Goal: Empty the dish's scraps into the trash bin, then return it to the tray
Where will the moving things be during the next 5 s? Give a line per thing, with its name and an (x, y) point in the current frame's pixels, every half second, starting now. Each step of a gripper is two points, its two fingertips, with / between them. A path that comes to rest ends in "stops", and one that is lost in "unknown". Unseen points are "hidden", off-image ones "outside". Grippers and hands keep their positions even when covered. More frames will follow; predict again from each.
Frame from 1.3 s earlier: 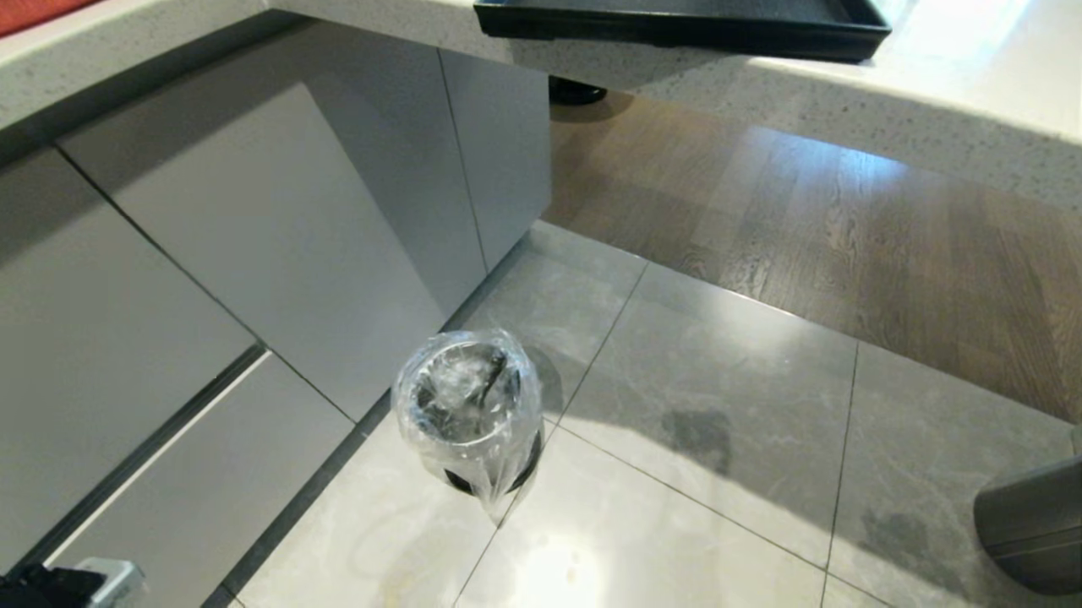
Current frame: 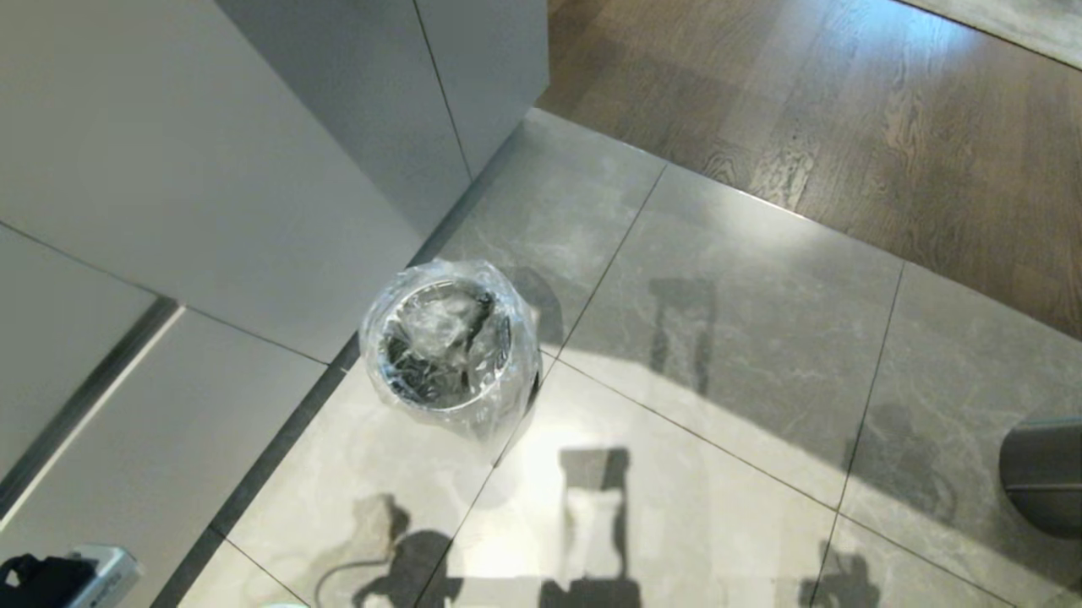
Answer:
light blue bowl: (284, 606) (282, 606) (280, 606) (280, 604) (289, 572) (326, 453) (322, 411) (316, 377) (350, 354) (385, 346) (396, 336)
orange and yellow food scraps: hidden hidden hidden (283, 604) (291, 572) (326, 453) (322, 410) (318, 376) (354, 353) (389, 343) (400, 328)
robot's left gripper: outside outside outside outside (240, 571)/(243, 571) (281, 434)/(284, 435) (297, 365)/(299, 366) (303, 340)/(305, 342) (341, 296)/(343, 299) (390, 296)/(391, 299) (393, 286)/(394, 289)

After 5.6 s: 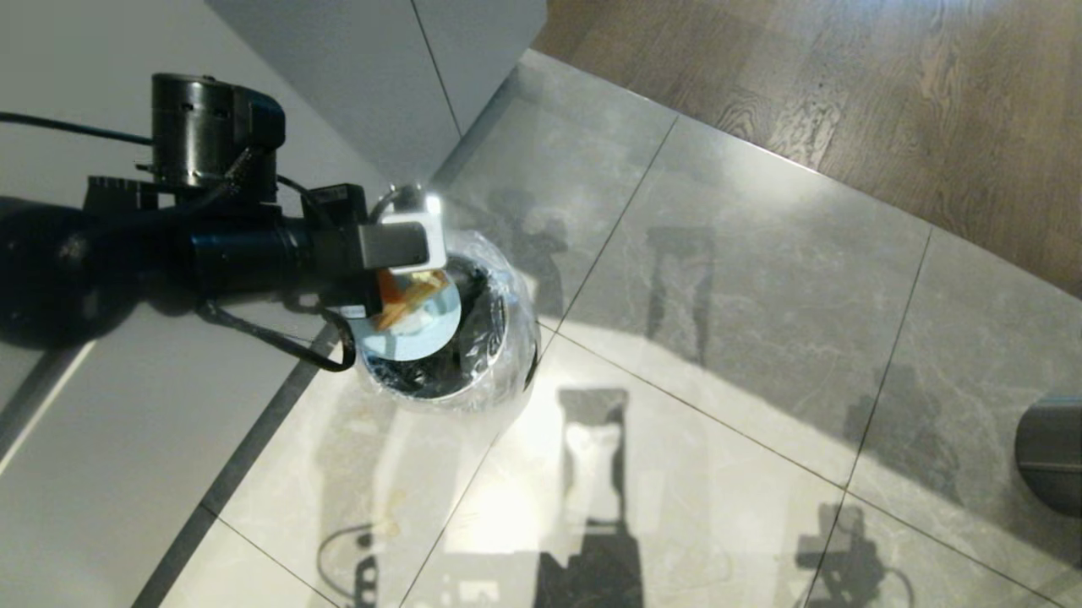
light blue bowl: (402, 309) (401, 284) (379, 238) (387, 255) (407, 282) (371, 248) (334, 214) (296, 181) (279, 154) (282, 146) (276, 184)
orange and yellow food scraps: (407, 296) (400, 283) (384, 265) (392, 282) (419, 302) (421, 305) (423, 308) (424, 311) (424, 312) (429, 333) (429, 334)
robot's left gripper: (410, 252)/(410, 255) (409, 234)/(409, 237) (402, 202)/(402, 205) (408, 227)/(408, 229) (431, 258)/(431, 259) (450, 229)/(450, 230) (415, 224)/(414, 225) (342, 177)/(341, 178) (328, 146)/(327, 148) (339, 141)/(338, 143) (329, 178)/(328, 180)

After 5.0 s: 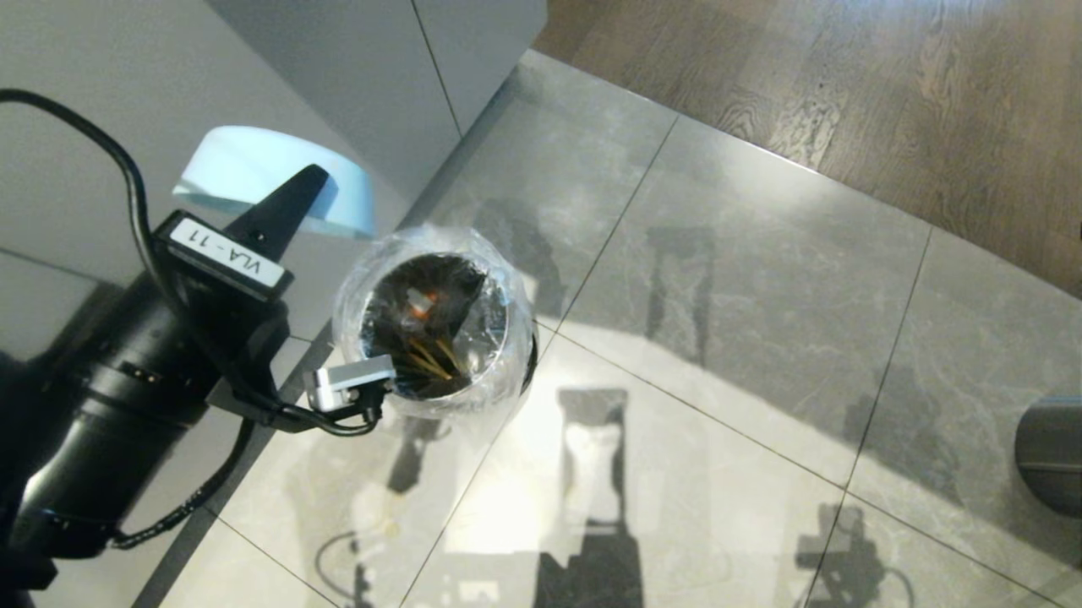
light blue bowl: (276, 184) (255, 265) (291, 355) (248, 363) (198, 436) (149, 537) (138, 586) (147, 601) (163, 606) (162, 606) (151, 606)
robot's left gripper: (329, 178)/(328, 180) (271, 229)/(271, 233) (303, 314)/(304, 317) (223, 302)/(226, 305) (147, 379)/(151, 381) (79, 496)/(84, 498) (48, 559)/(53, 560) outside outside outside outside

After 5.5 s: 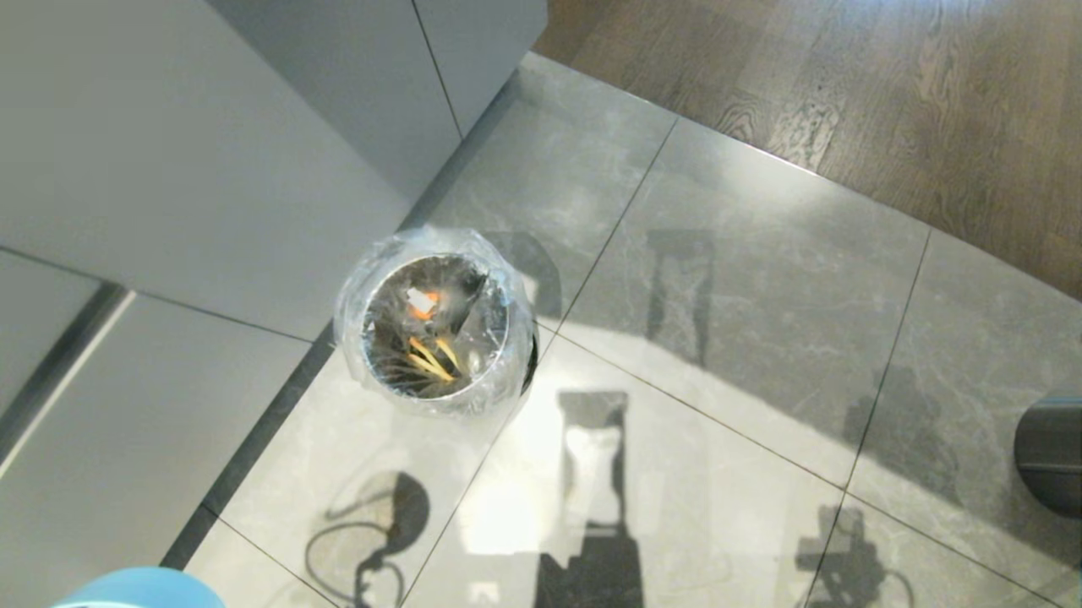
orange and yellow food scraps: (429, 334) (429, 334) (429, 334) (433, 342) (441, 360) (448, 378) (454, 396) (459, 416) (464, 437) (466, 450) (468, 458)

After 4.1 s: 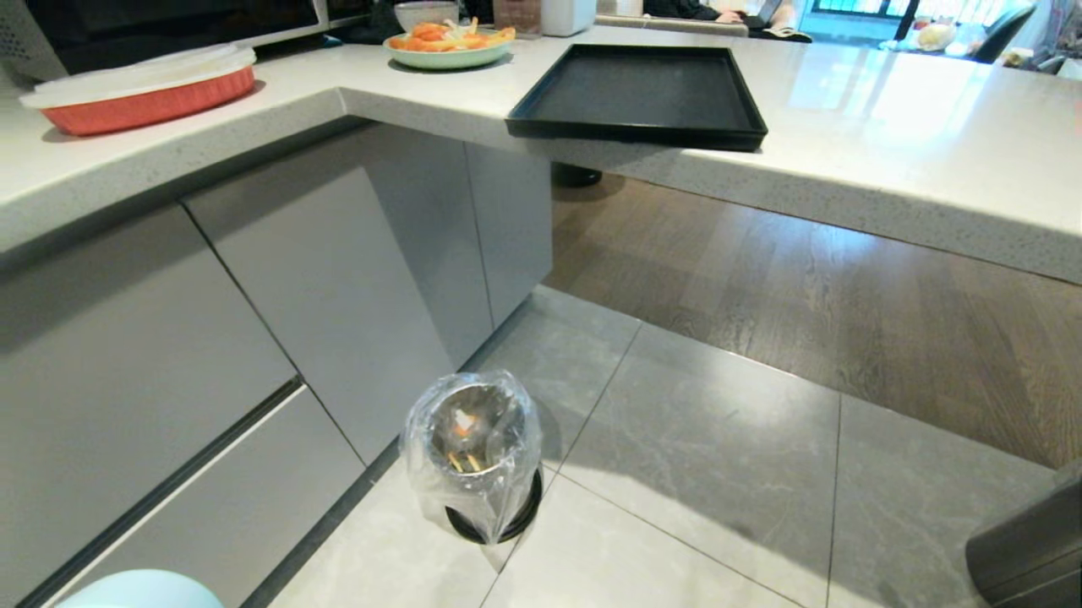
orange and yellow food scraps: (465, 444) (467, 453) (468, 458) (468, 458) (468, 458) (468, 458) (468, 458) (414, 482) (324, 523) (251, 556) (249, 557)

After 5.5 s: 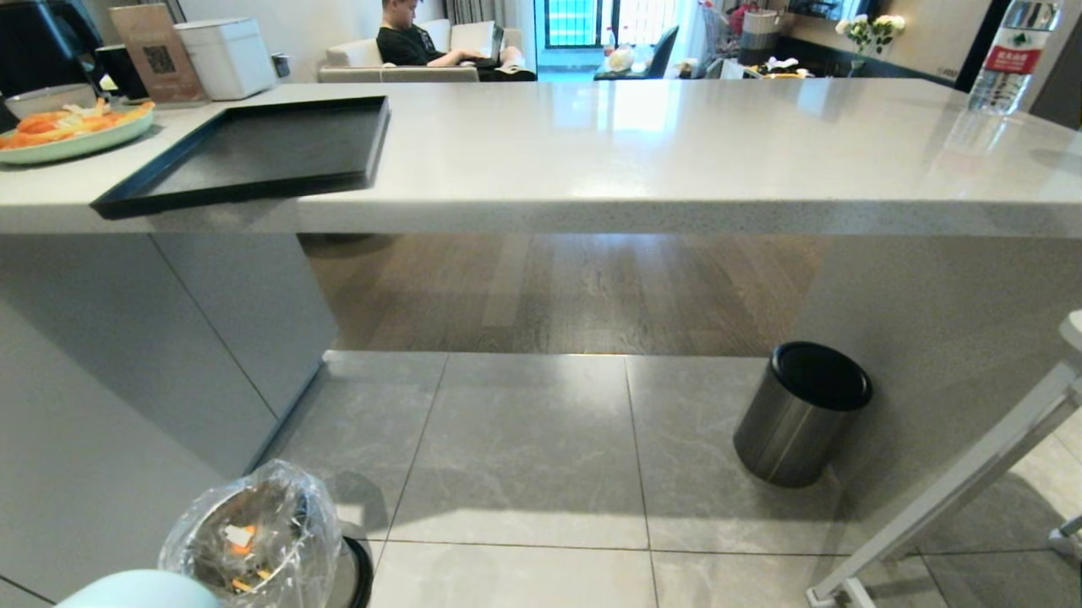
orange and yellow food scraps: (245, 557) (286, 562) (298, 564) (307, 565) (297, 591) (289, 606) hidden hidden hidden hidden hidden

